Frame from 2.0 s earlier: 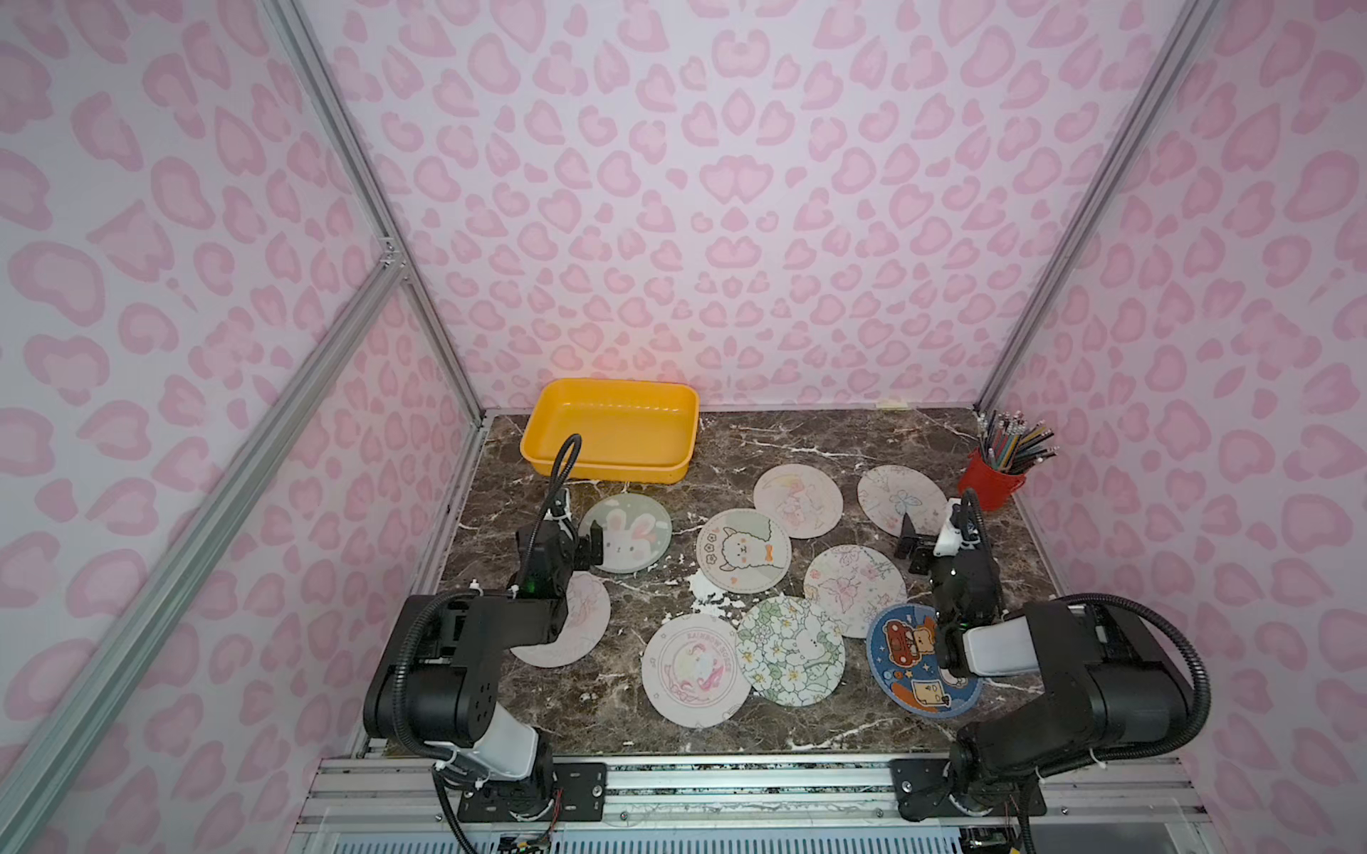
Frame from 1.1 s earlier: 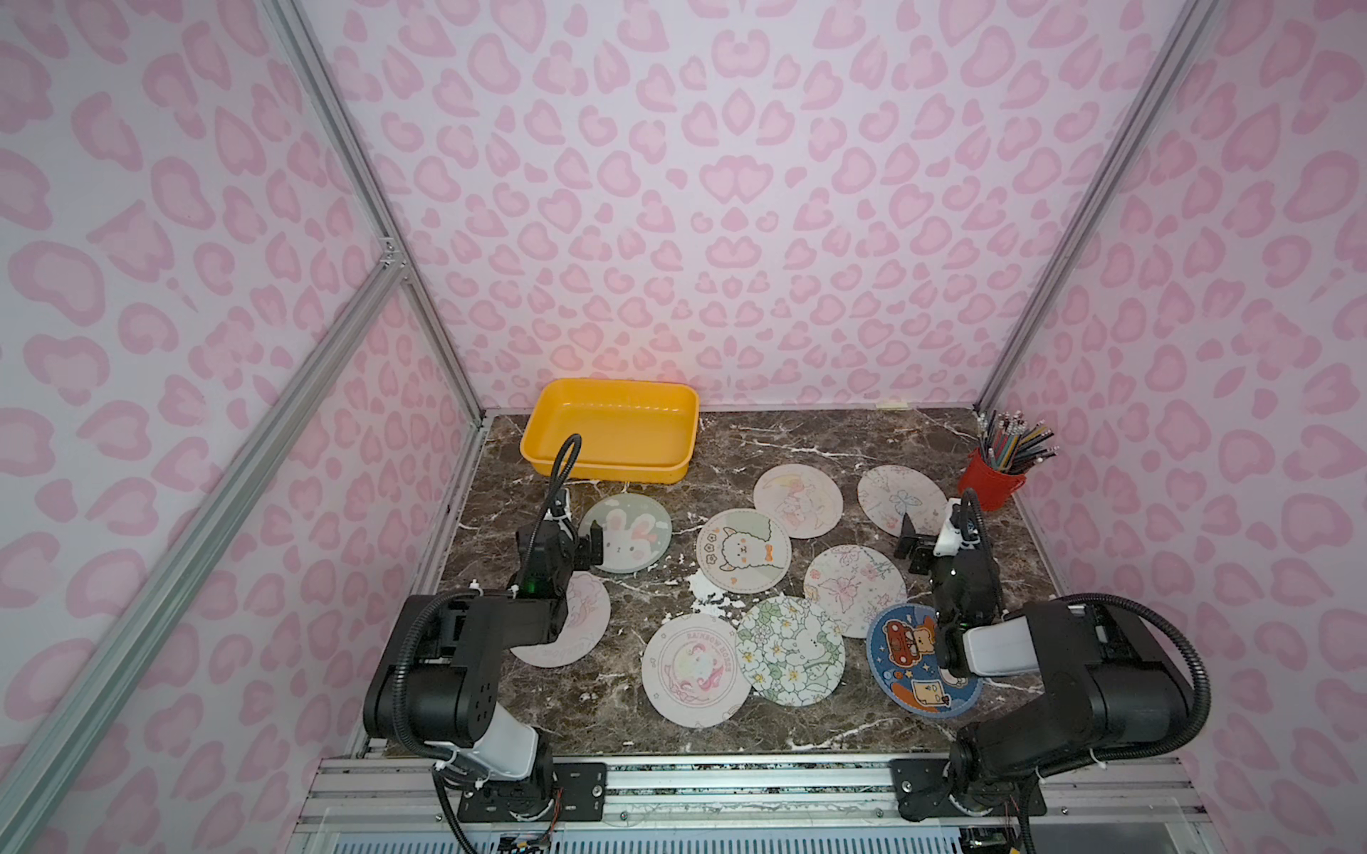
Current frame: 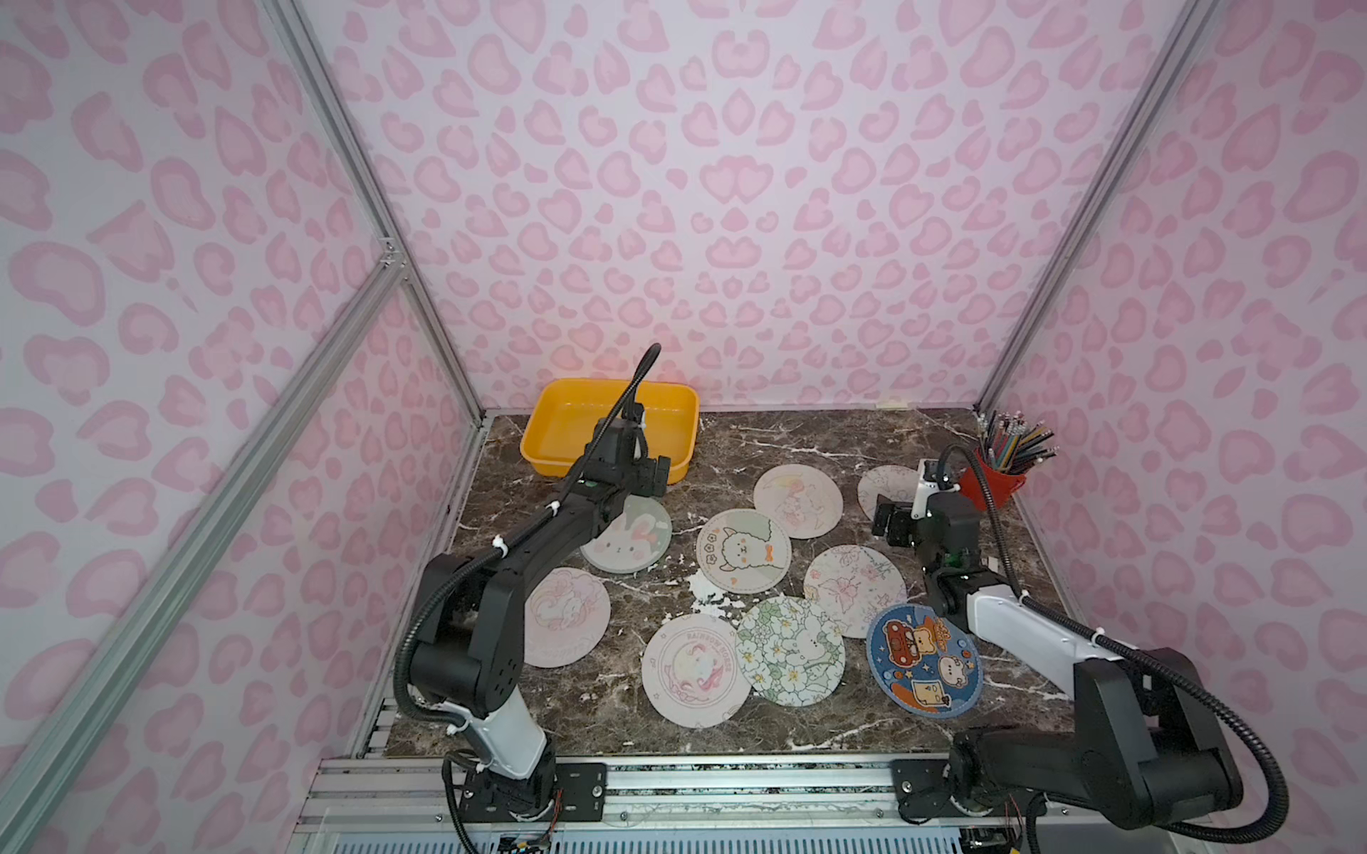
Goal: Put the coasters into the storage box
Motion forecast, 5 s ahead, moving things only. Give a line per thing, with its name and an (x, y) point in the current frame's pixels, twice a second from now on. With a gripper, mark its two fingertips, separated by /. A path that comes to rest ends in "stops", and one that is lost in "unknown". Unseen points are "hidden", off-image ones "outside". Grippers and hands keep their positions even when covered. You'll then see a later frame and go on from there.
yellow storage box: (611, 429) (611, 429) (611, 429) (632, 433) (658, 439) (670, 443) stops
robot's left gripper: (609, 454)/(660, 463) (662, 439)/(708, 446) (681, 453)/(725, 458) (719, 453)/(761, 459) (747, 465)/(790, 472) (756, 470)/(799, 476) (755, 444)/(800, 451) (710, 495)/(759, 502) (687, 554)/(729, 555) stops
robot's right gripper: (880, 497)/(935, 501) (869, 498)/(923, 501) (865, 504)/(917, 507) (865, 503)/(918, 506) (865, 505)/(918, 508) (866, 506)/(919, 510) (857, 507)/(909, 510) (800, 525)/(844, 522) (772, 550)/(808, 546) (771, 545)/(800, 543) (766, 548)/(789, 547)

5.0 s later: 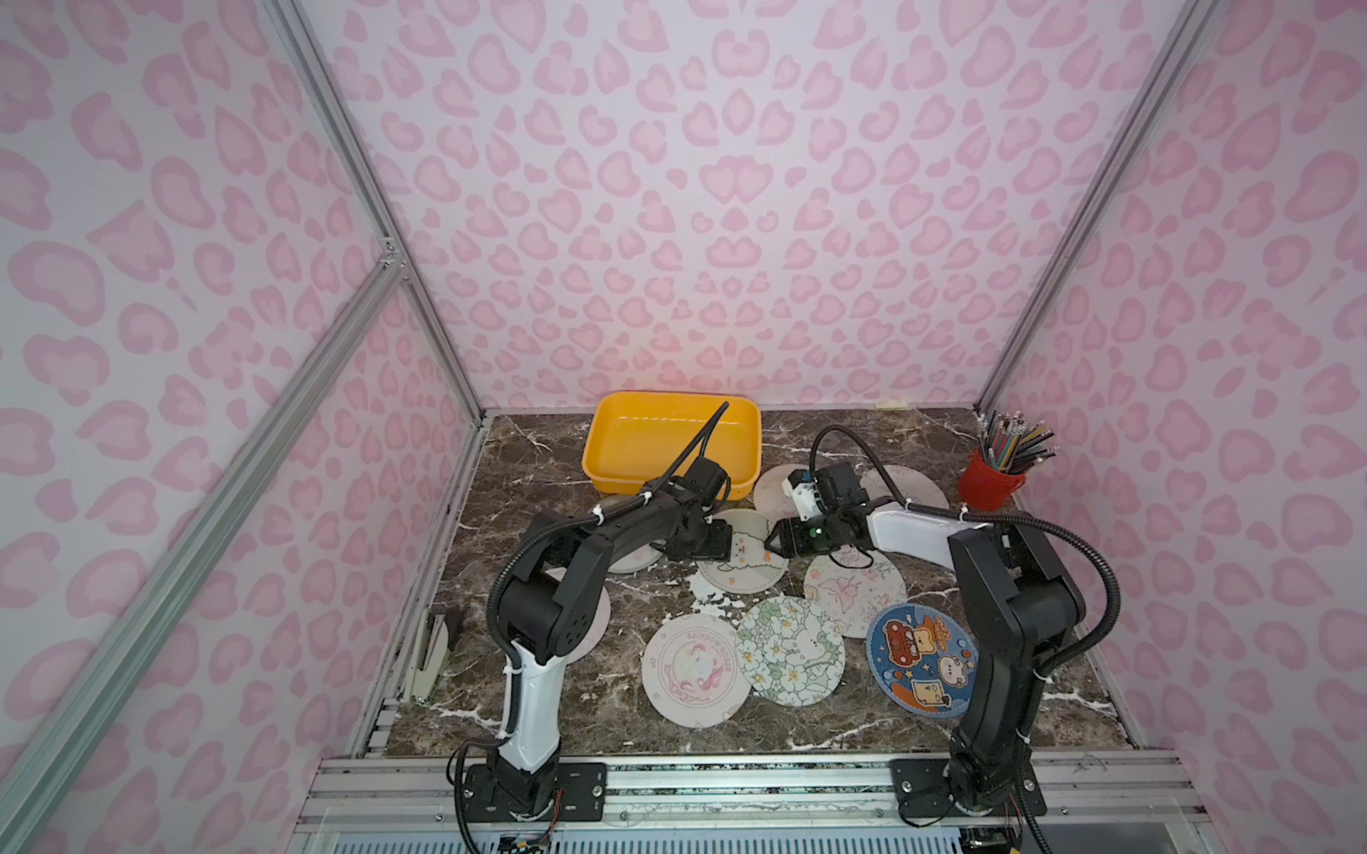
cream alpaca coaster: (743, 551) (745, 551) (748, 552) (744, 531) (721, 477) (681, 429) (684, 438) (686, 446) stops
robot's left gripper: (695, 557)/(729, 557) (697, 556)/(728, 556) (699, 556)/(729, 555) (686, 561)/(727, 558) (656, 561)/(702, 554) (629, 570)/(678, 561) (622, 580)/(672, 570) (620, 584)/(670, 574) (609, 577)/(660, 567) (572, 525)/(621, 515) (577, 523)/(622, 518)
robot's right gripper: (766, 548)/(789, 547) (764, 550)/(783, 549) (776, 556)/(777, 556) (770, 530)/(771, 530) (741, 476)/(743, 476) (697, 433)/(698, 433) (685, 440)/(686, 440) (694, 444)/(719, 443) (700, 443)/(728, 441) (687, 515)/(720, 510) (698, 511)/(732, 507)

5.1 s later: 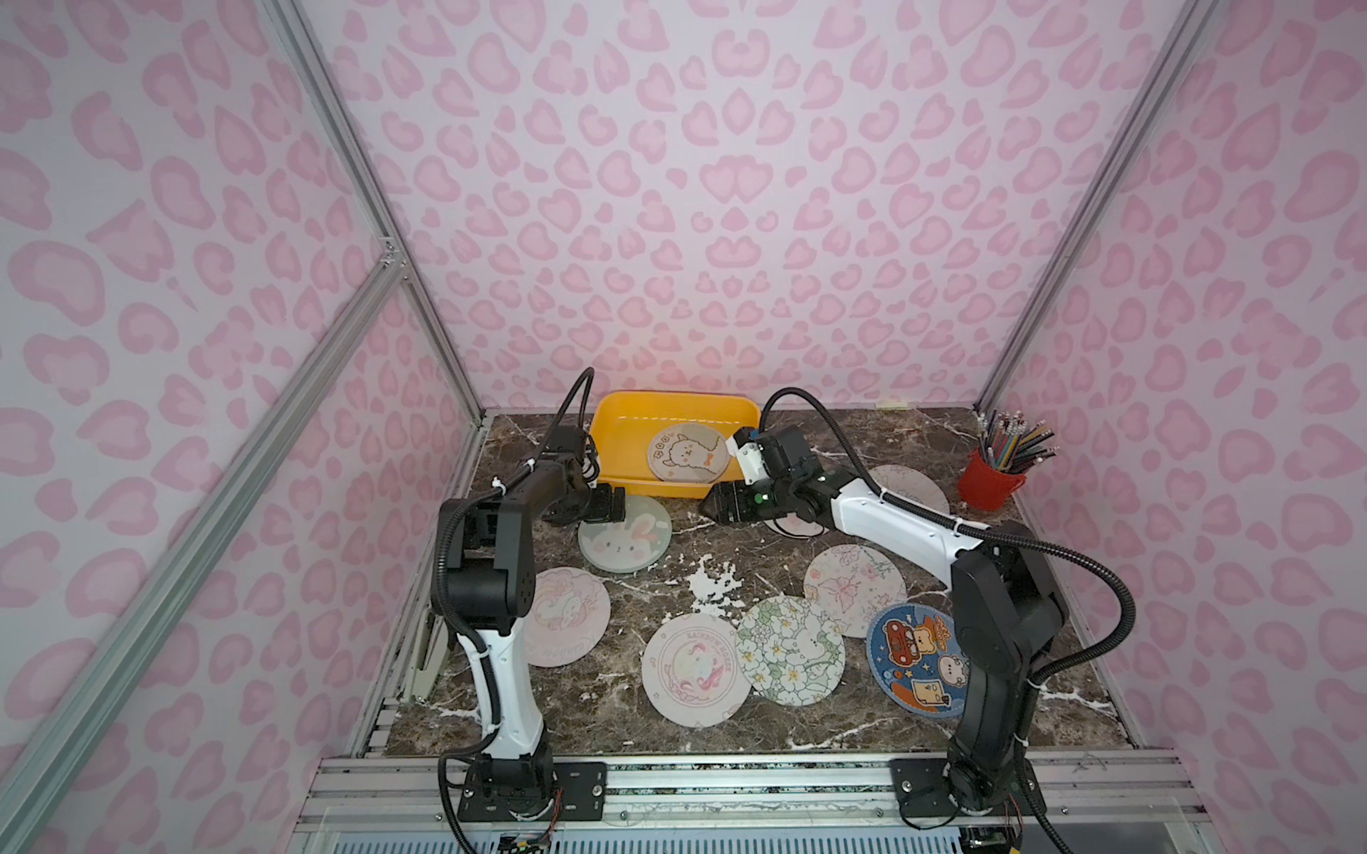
pale green bunny coaster: (626, 532) (630, 534) (661, 546) (675, 549) stops
robot's left gripper: (580, 521)/(624, 516) (592, 522)/(635, 520) (618, 545)/(660, 549) (626, 566)/(670, 563) (631, 559)/(671, 553) (627, 546)/(668, 543) (634, 550)/(674, 549) (633, 548)/(673, 548) (627, 551)/(669, 551) (632, 545)/(669, 544) (637, 543)/(672, 542)
robot's right gripper: (699, 509)/(733, 505) (704, 511)/(738, 507) (707, 528)/(741, 524) (701, 539)/(731, 536) (704, 549)/(731, 547) (702, 546)/(727, 544) (704, 546)/(726, 545) (703, 547)/(723, 546) stops

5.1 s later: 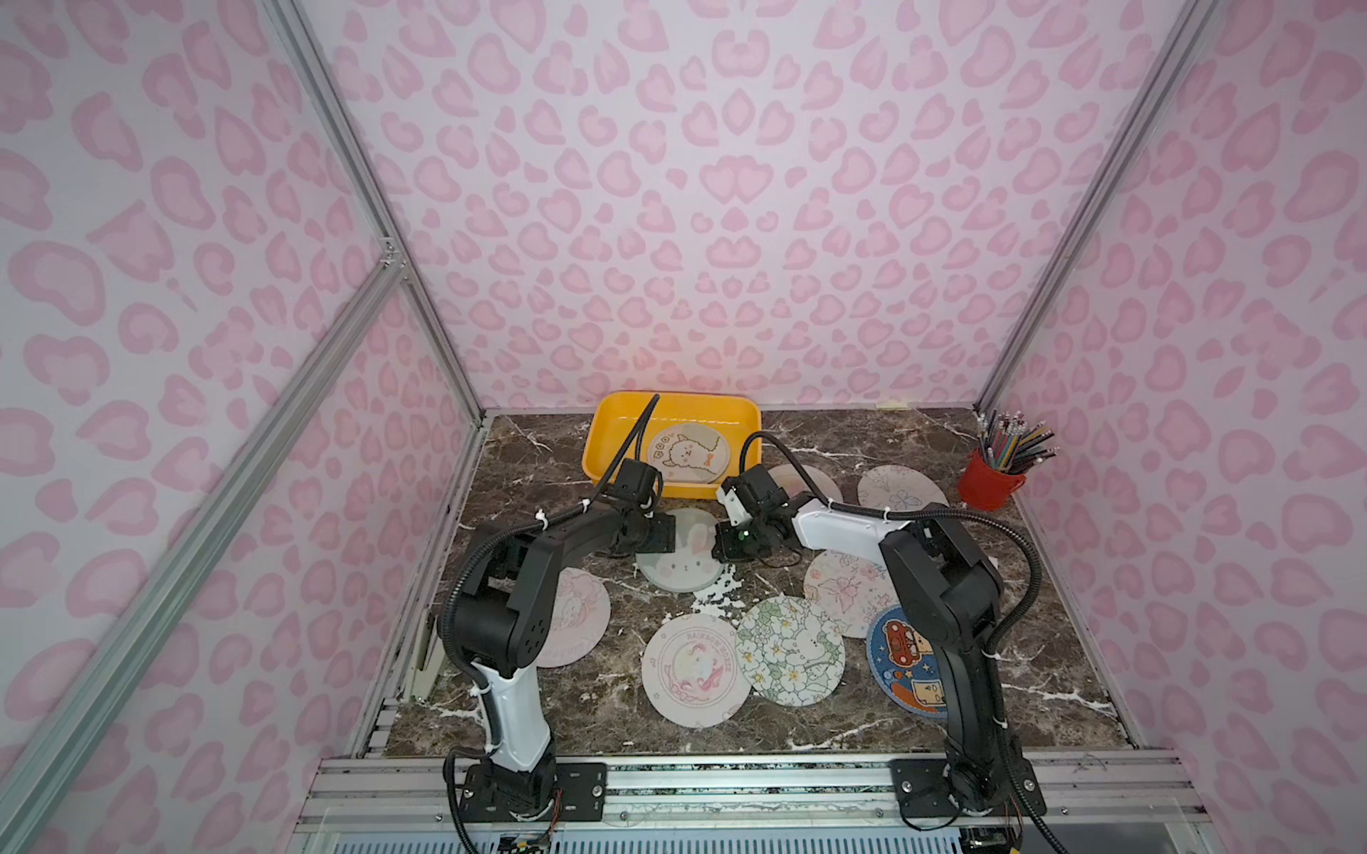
pale green bunny coaster: (681, 549) (687, 514) (690, 459) (676, 436) (683, 437) (698, 450) stops
pale peach patterned coaster: (797, 500) (797, 500) (797, 500) (797, 500) (797, 500) (797, 500) (797, 500) (797, 500) (797, 500) (793, 504) (776, 528)
robot's left gripper: (638, 543)/(674, 542) (633, 552)/(678, 546) (625, 559)/(673, 550) (623, 568)/(671, 559) (623, 570)/(670, 561) (623, 567)/(671, 558) (627, 567)/(674, 559) (642, 567)/(689, 560) stops
robot's right gripper: (713, 555)/(716, 555) (716, 530)/(717, 529) (707, 462)/(708, 462) (688, 427)/(690, 427) (703, 436)/(704, 436) (711, 430)/(734, 428) (733, 445)/(764, 442) (800, 457)/(831, 458) (800, 457)/(829, 458) (786, 476)/(814, 472) (771, 504)/(799, 499)

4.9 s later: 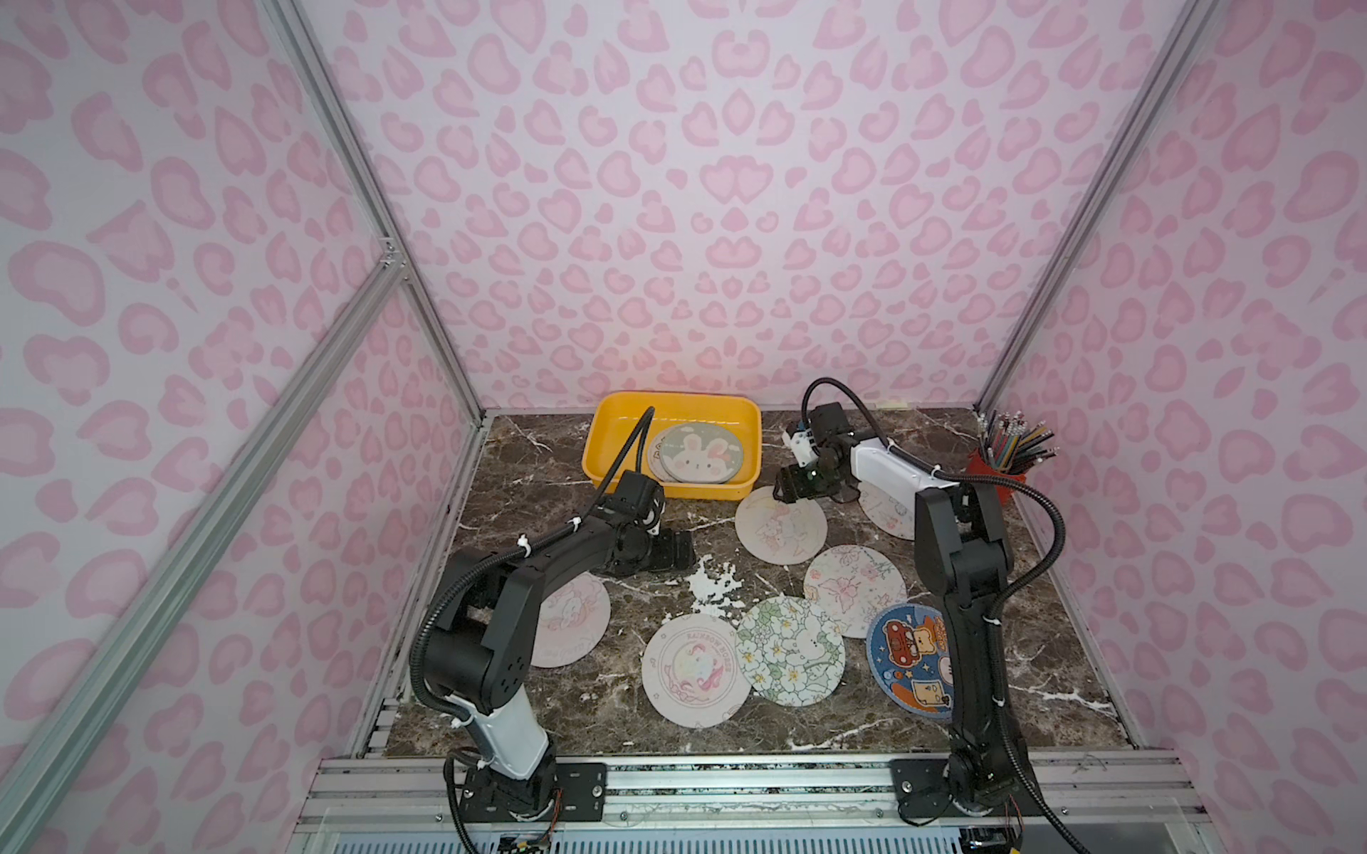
pale peach patterned coaster: (780, 523) (762, 550) (758, 555) (758, 555) (753, 555) (750, 553) (748, 555) (744, 555) (741, 526) (740, 475) (716, 447)
robot's left gripper: (649, 567)/(695, 561) (662, 564)/(708, 560) (692, 572)/(736, 569) (703, 565)/(742, 563) (709, 554)/(746, 551) (710, 554)/(741, 552) (714, 559)/(731, 557) (719, 557)/(722, 557) (723, 523)/(726, 524) (726, 468)/(729, 469) (705, 441)/(708, 441)
robot's right gripper: (775, 499)/(803, 494) (756, 525)/(785, 520) (782, 548)/(814, 546) (777, 554)/(805, 552) (776, 553)/(799, 552) (774, 552)/(795, 551) (774, 552)/(794, 551) (773, 551)/(798, 551) (782, 552)/(810, 554) stops

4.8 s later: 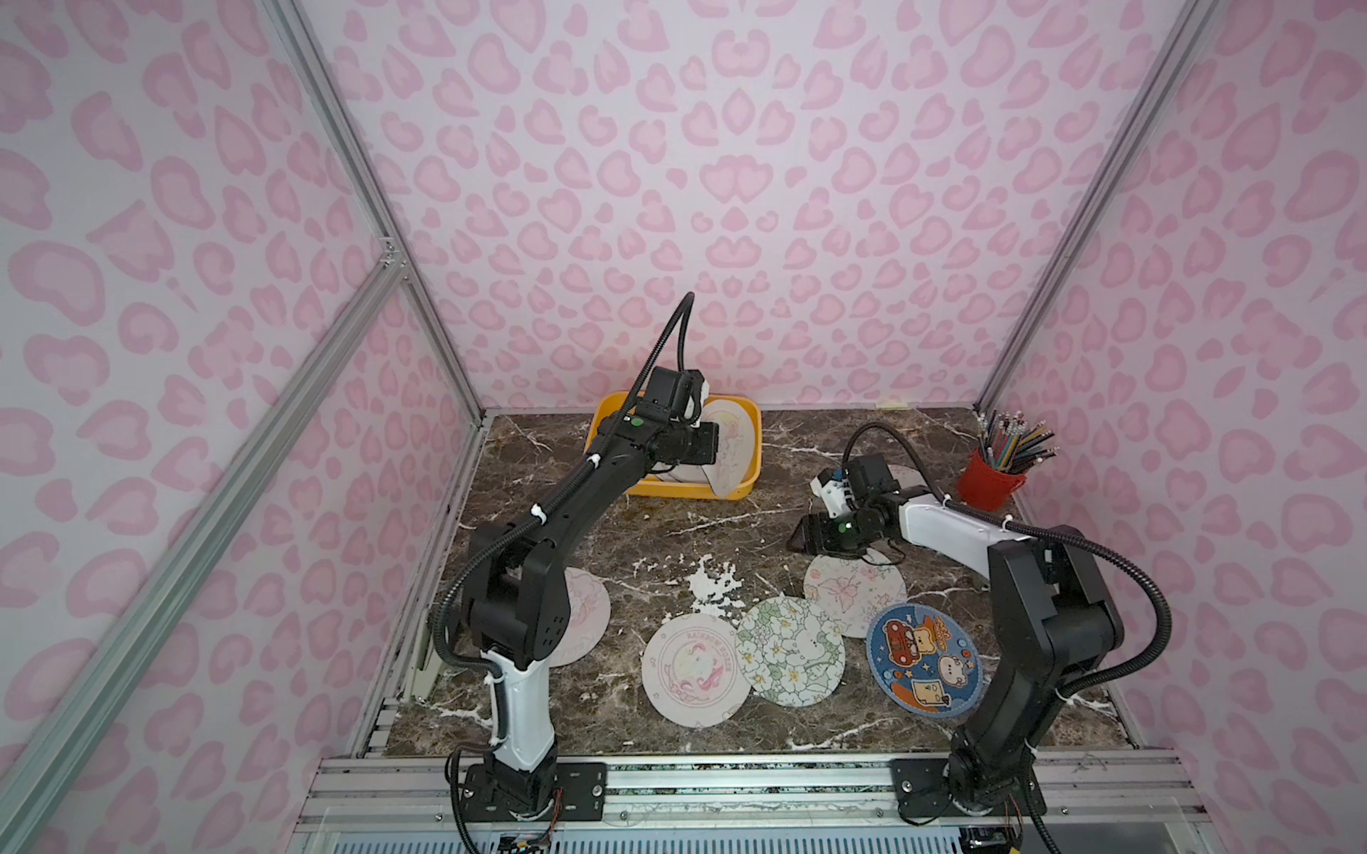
pale peach patterned coaster: (724, 448) (700, 445) (691, 452) stops
robot's left gripper: (712, 446)/(715, 446) (692, 443)/(694, 443) (657, 447)/(683, 446) (639, 467)/(678, 464) (670, 534)/(712, 532) (729, 592)/(769, 600) (730, 609)/(766, 621) (737, 617)/(768, 628) (741, 618)/(771, 629) (741, 618)/(771, 629) (735, 607)/(772, 618)
robot's right gripper: (789, 547)/(816, 550) (791, 541)/(819, 544) (792, 539)/(821, 544) (794, 549)/(825, 553) (809, 588)/(846, 594) (822, 629)/(859, 639) (816, 641)/(851, 652) (815, 640)/(841, 648) (820, 644)/(837, 649) (828, 650)/(829, 650) (820, 619)/(821, 619)

